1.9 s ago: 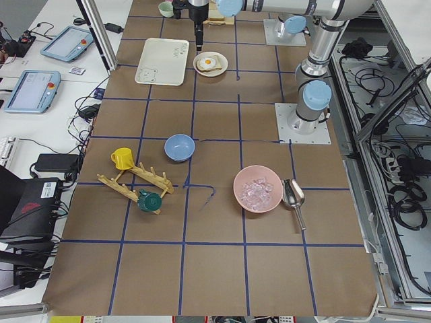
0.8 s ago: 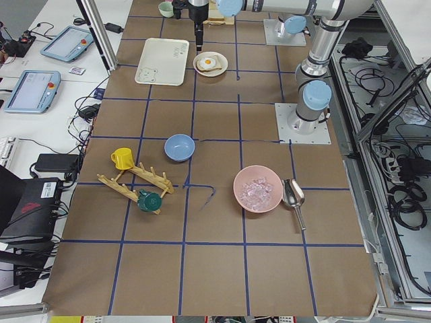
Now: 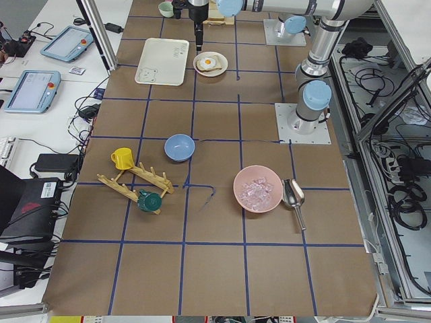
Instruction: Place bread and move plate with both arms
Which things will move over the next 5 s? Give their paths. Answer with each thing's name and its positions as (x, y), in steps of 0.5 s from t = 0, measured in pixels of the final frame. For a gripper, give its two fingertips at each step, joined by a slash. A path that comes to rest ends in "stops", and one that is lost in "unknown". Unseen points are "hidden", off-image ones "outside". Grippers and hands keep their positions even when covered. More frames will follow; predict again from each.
robot's right gripper: outside outside outside outside outside (205, 2)/outside (206, 8)/(207, 0) (206, 14)/(208, 7) (206, 17)/(208, 11) (207, 19)/(208, 13) (208, 20)/(209, 14)

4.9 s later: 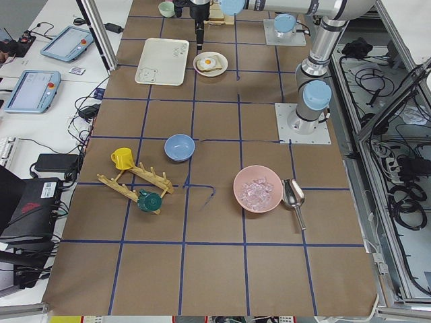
plain bread slice: (215, 15) (216, 14) (216, 13) (215, 10) (214, 8) (213, 18) (211, 29) (211, 40) (211, 51) (209, 58) (207, 61)
robot's right gripper: (208, 19)/(209, 14) (209, 20)/(210, 16) (210, 18)/(210, 17) (212, 12)/(212, 11) (211, 3)/(211, 2) (205, 7)/(206, 7) (204, 32)/(204, 31) (206, 46)/(206, 45) (206, 52)/(206, 51) (201, 58)/(203, 56) (198, 56)/(202, 48)

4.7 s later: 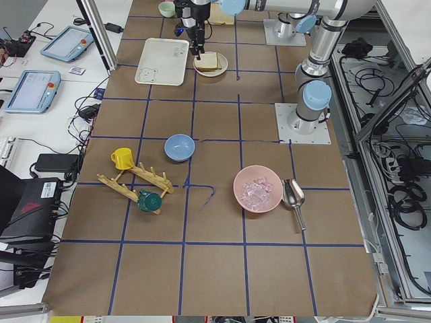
plain bread slice: (207, 61) (207, 61) (207, 61) (207, 61) (207, 61) (208, 61) (208, 62) (208, 62) (207, 63) (204, 61) (197, 57)
round cream plate: (210, 64) (210, 64) (210, 64) (210, 64) (210, 64) (210, 64) (210, 65) (211, 66) (210, 66) (207, 64) (200, 59)
bread slice with fried egg: (209, 64) (209, 64) (209, 64) (209, 64) (209, 64) (210, 64) (210, 65) (210, 66) (209, 66) (206, 64) (200, 59)
robot's left gripper: (200, 51)/(199, 37) (200, 51)/(200, 37) (200, 54)/(199, 40) (204, 74)/(203, 61) (205, 90)/(204, 78) (211, 84)/(209, 72) (213, 82)/(212, 72) (213, 81)/(212, 75) (212, 80)/(212, 79) (210, 76)/(210, 75) (202, 70)/(202, 69)
robot's right gripper: (200, 60)/(204, 54) (196, 43)/(199, 34) (201, 16)/(201, 6) (203, 3)/outside outside stops

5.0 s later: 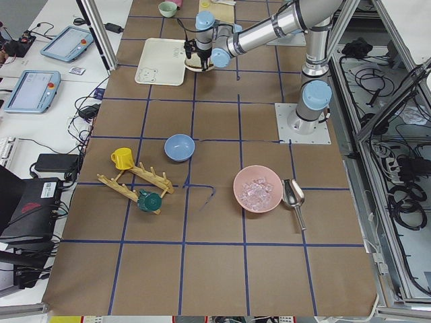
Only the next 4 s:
plain bread slice: (197, 57) (181, 54) (166, 52) (161, 56) (160, 60) stops
round cream plate: (200, 59) (184, 56) (169, 52) (164, 56) (163, 60) stops
bread slice with fried egg: (199, 59) (184, 56) (168, 53) (164, 57) (162, 60) stops
robot's left gripper: (202, 70)/(202, 69) (185, 64)/(185, 63) (170, 64)/(170, 64) (165, 69)/(165, 68) (165, 74)/(165, 69) (171, 71)/(169, 57) (186, 51)/(184, 36) (204, 45)/(202, 30) (202, 54)/(202, 41)

